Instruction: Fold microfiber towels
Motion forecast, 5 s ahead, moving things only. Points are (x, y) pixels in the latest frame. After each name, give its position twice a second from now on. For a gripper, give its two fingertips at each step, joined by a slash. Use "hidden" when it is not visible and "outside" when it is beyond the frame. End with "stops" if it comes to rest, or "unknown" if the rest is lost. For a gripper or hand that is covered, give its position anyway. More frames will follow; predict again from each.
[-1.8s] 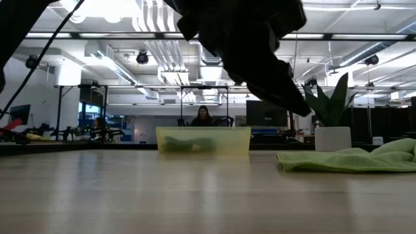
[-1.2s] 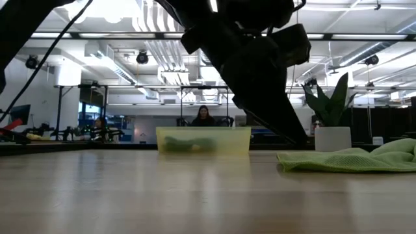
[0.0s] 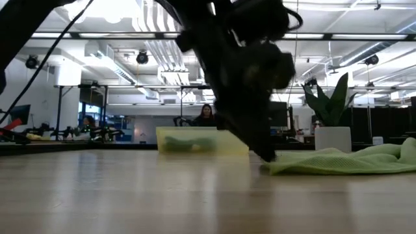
green microfiber towel: (354, 161) (352, 161) (352, 161) (352, 161) (352, 161) (342, 161) (285, 159) (225, 157) (212, 157) (205, 157) (205, 157)
robot's left gripper: (270, 152)/(270, 152) (256, 82)/(256, 82) (277, 90)/(277, 89) (289, 127)/(292, 118) (284, 163)/(286, 159) (261, 189)/(262, 190) (159, 200)/(151, 205) (114, 163)/(106, 165) (112, 124)/(105, 121) (105, 119)/(97, 116) (81, 121)/(72, 119)
robot's right gripper: outside outside outside outside outside outside outside (286, 17)/(286, 17) (257, 47)/(257, 48) (230, 113)/(236, 122) (227, 150)/(232, 154)

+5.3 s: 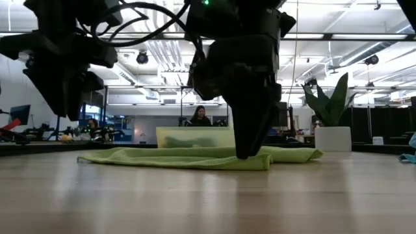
green microfiber towel: (205, 157) (206, 159) (214, 144) (222, 130) (228, 118) (217, 109) (196, 102) (196, 94) (201, 88) (205, 90) (202, 87)
robot's left gripper: (73, 120)/(63, 117) (79, 119)/(72, 116) (91, 106)/(84, 100) (126, 39)/(121, 27) (173, 27)/(170, 12) (175, 56)/(175, 47) (171, 64)/(173, 55) (165, 82)/(167, 75) (160, 110)/(164, 106) (163, 87)/(165, 81) (151, 97)/(152, 93)
robot's right gripper: (244, 160)/(248, 164) (245, 174)/(246, 176) (215, 79)/(215, 79) (237, 41)/(237, 41) (217, 44)/(217, 44) (207, 19)/(207, 20) (202, 9)/(202, 9) outside outside outside outside

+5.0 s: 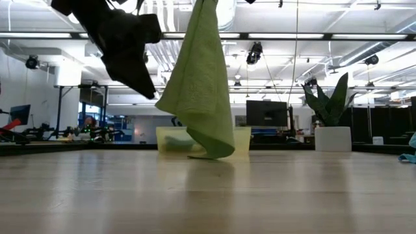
green microfiber towel: (202, 87) (202, 87) (203, 87) (204, 88) (205, 88) (201, 85) (176, 68) (151, 64) (152, 117) (145, 136) (139, 155)
robot's left gripper: (151, 97)/(152, 93) (158, 94)/(158, 89) (163, 98)/(165, 91) (163, 104)/(165, 97) (162, 105)/(162, 104) (138, 69)/(138, 69) (86, 18)/(86, 18) outside (33, 54)/(33, 54) (76, 108)/(76, 108) (70, 128)/(70, 128)
robot's right gripper: outside outside outside outside outside outside outside outside (249, 44)/(249, 44) (237, 113)/(241, 117) (239, 143)/(240, 144)

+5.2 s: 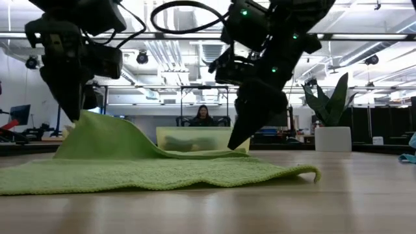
robot's left gripper: (74, 121)/(74, 121) (84, 114)/(84, 114) (100, 105)/(100, 105) (104, 102)/(104, 102) (107, 101)/(107, 101) (108, 101)/(108, 101) (106, 103)/(106, 103) (59, 126)/(59, 126) (65, 123)/(65, 123) (62, 121)/(62, 121) (61, 121)/(61, 121)
robot's right gripper: (230, 148)/(230, 145) (239, 143)/(236, 140) (242, 153)/(241, 150) (246, 161)/(245, 160) (233, 156)/(233, 155) (239, 164)/(239, 163) (217, 142)/(217, 142) (219, 122)/(219, 122) (229, 130)/(229, 130) (216, 130)/(216, 130) (212, 133)/(215, 133)

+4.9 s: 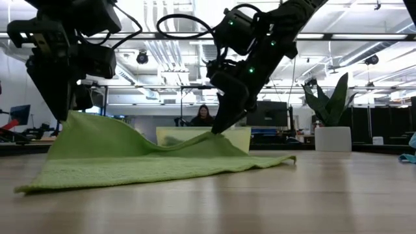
green microfiber towel: (138, 158) (135, 158) (133, 159) (131, 159) (130, 159) (130, 159) (130, 159) (130, 159) (130, 159) (130, 159) (144, 147)
robot's left gripper: (61, 121)/(61, 121) (59, 119)/(59, 119) (56, 118)/(56, 118) (56, 118)/(56, 118) (54, 120)/(54, 120) (54, 121)/(54, 121) (54, 122)/(54, 122) (53, 121)/(53, 121) (52, 121)/(52, 121) (51, 120)/(51, 120) (42, 122)/(42, 122)
robot's right gripper: (214, 133)/(215, 133) (216, 139)/(218, 138) (203, 155)/(203, 151) (196, 145)/(196, 143) (204, 136)/(205, 134) (206, 146)/(205, 145) (207, 152)/(206, 150) (206, 151)/(205, 150) (206, 152)/(206, 150) (208, 154)/(208, 153) (212, 123)/(212, 123)

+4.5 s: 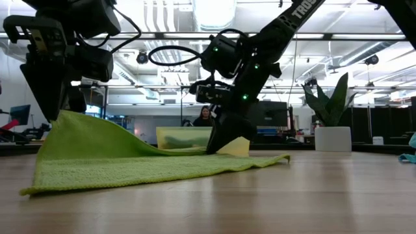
green microfiber towel: (130, 159) (144, 147) (177, 139) (200, 137) (202, 132) (199, 129) (193, 138) (190, 147) (190, 148) (189, 148) (184, 148)
robot's left gripper: (51, 120)/(51, 120) (42, 122)/(42, 122) (115, 94)/(115, 94) (134, 107)/(134, 107) (133, 92)/(133, 92) (113, 103)/(113, 103) (114, 109)/(114, 109) (106, 115)/(106, 115) (105, 115)/(105, 115) (103, 115)/(103, 115) (93, 118)/(93, 118)
robot's right gripper: (208, 154)/(208, 153) (212, 123)/(212, 123) (248, 98)/(248, 98) (268, 106)/(268, 106) (275, 91)/(275, 91) (289, 97)/(289, 97) (270, 100)/(270, 100) (273, 125)/(273, 125) (281, 125)/(281, 125) (285, 130)/(285, 130) (288, 140)/(288, 140)

